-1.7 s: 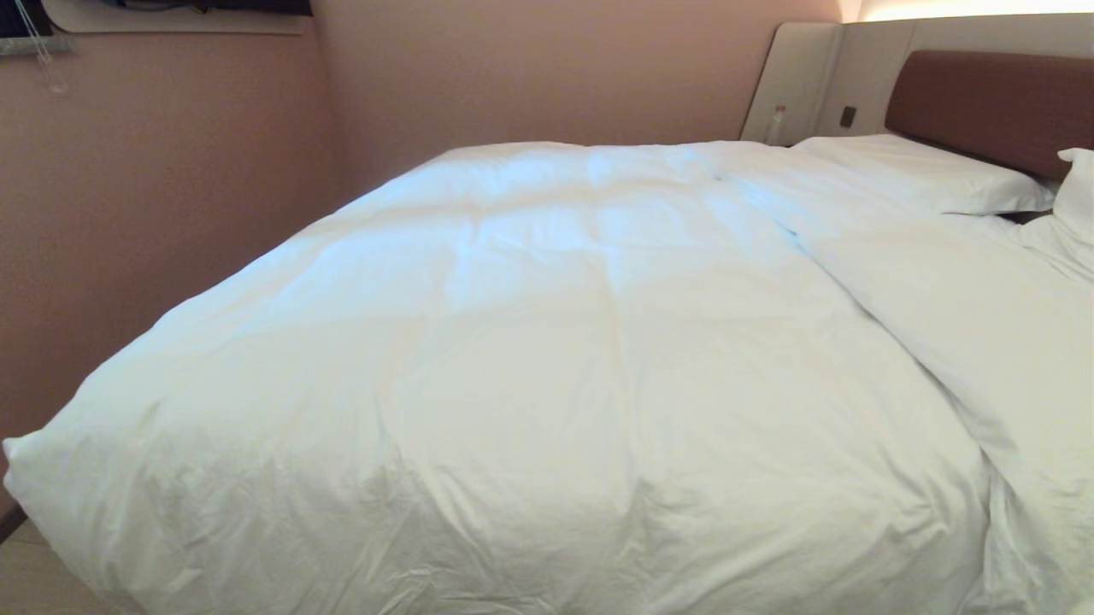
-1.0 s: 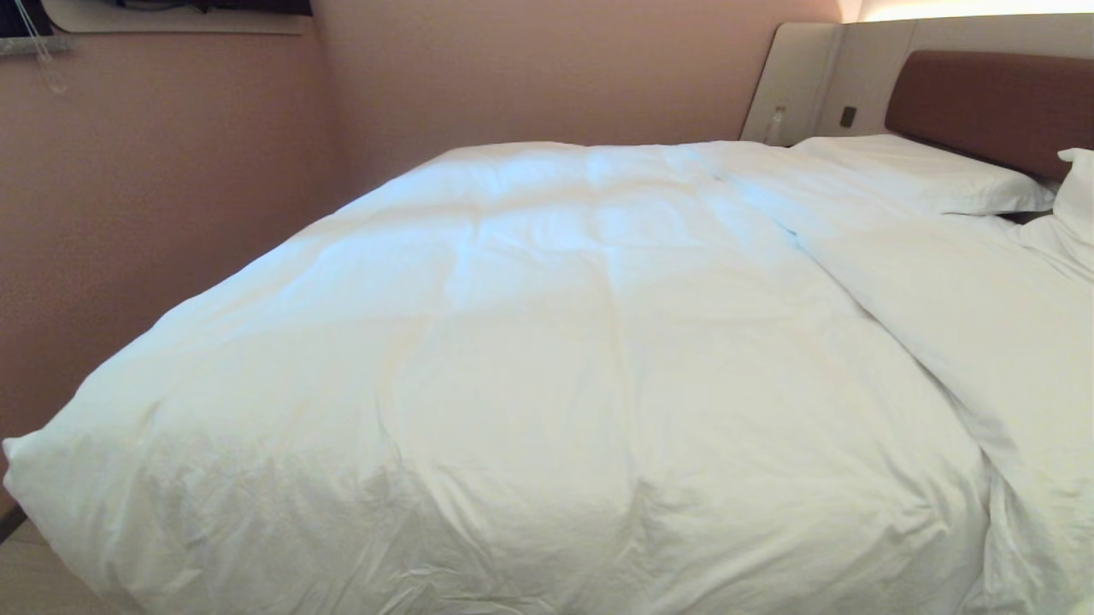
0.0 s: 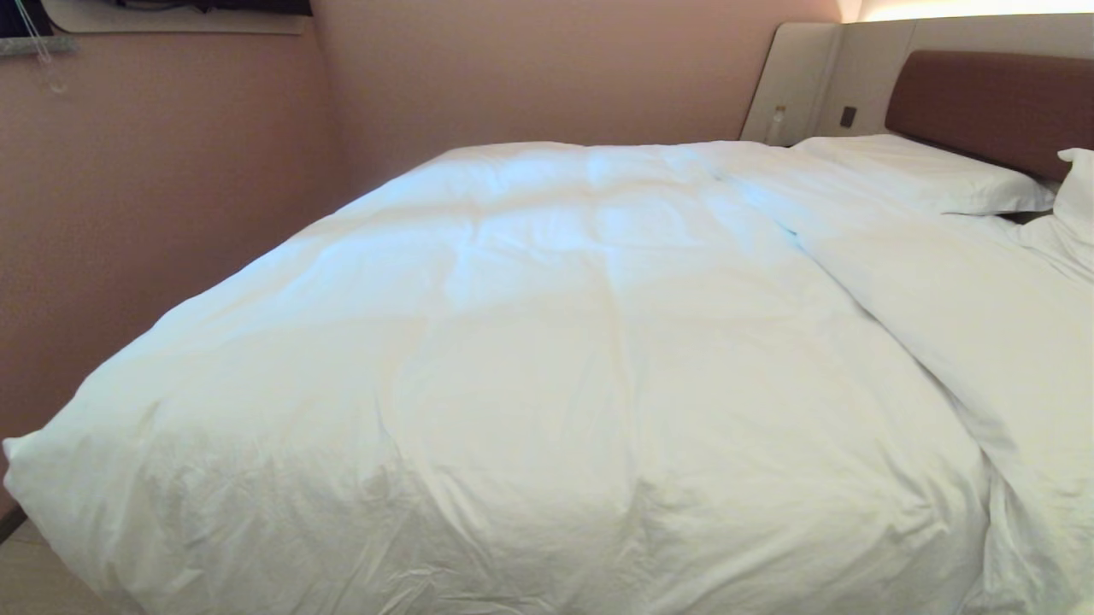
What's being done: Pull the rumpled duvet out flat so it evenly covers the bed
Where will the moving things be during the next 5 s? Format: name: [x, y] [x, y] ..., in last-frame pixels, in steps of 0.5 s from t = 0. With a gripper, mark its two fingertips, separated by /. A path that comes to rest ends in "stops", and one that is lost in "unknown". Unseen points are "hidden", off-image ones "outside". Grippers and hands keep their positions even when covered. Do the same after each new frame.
robot's right gripper: outside outside outside outside outside outside outside outside outside outside [1055, 334]/[1055, 334]

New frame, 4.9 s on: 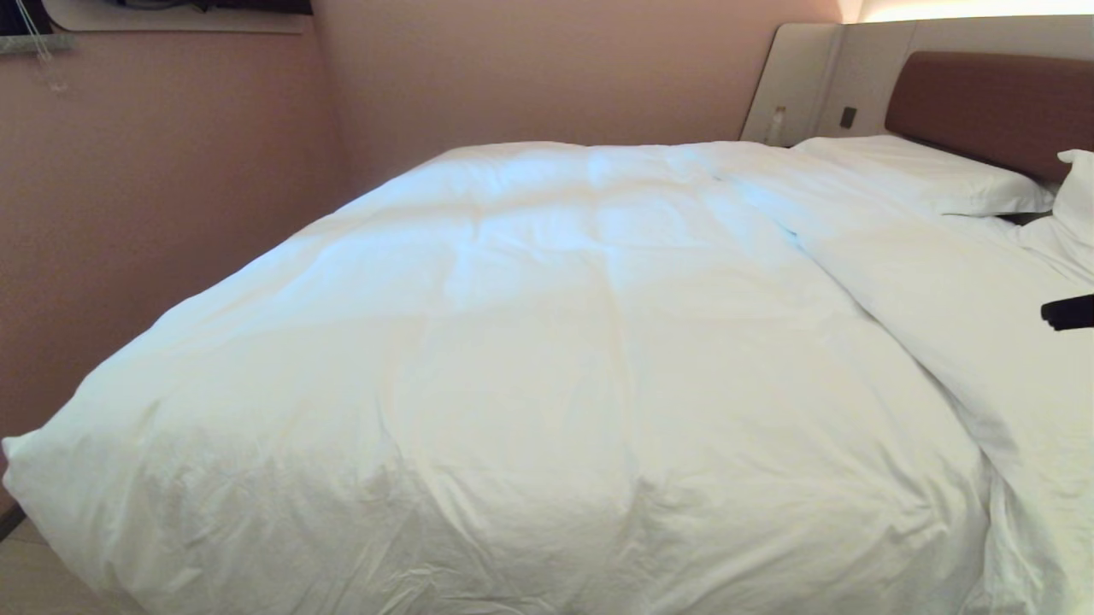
robot's right gripper: [1054, 311]/[1054, 311] outside outside outside outside outside outside outside outside outside outside

